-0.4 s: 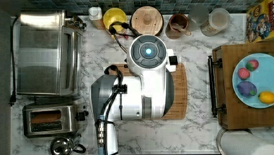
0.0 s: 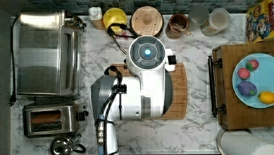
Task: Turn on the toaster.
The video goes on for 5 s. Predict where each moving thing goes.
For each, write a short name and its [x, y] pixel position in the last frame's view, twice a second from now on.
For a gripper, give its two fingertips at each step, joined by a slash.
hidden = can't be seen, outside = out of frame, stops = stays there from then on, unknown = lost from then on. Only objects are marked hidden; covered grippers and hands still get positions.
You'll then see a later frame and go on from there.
gripper: [143, 73]/[139, 70] [132, 73]/[129, 71] [111, 94]/[108, 93] [89, 106]/[84, 105] [78, 115]/[74, 115] [80, 114]/[76, 114] [88, 114]/[84, 114] stops

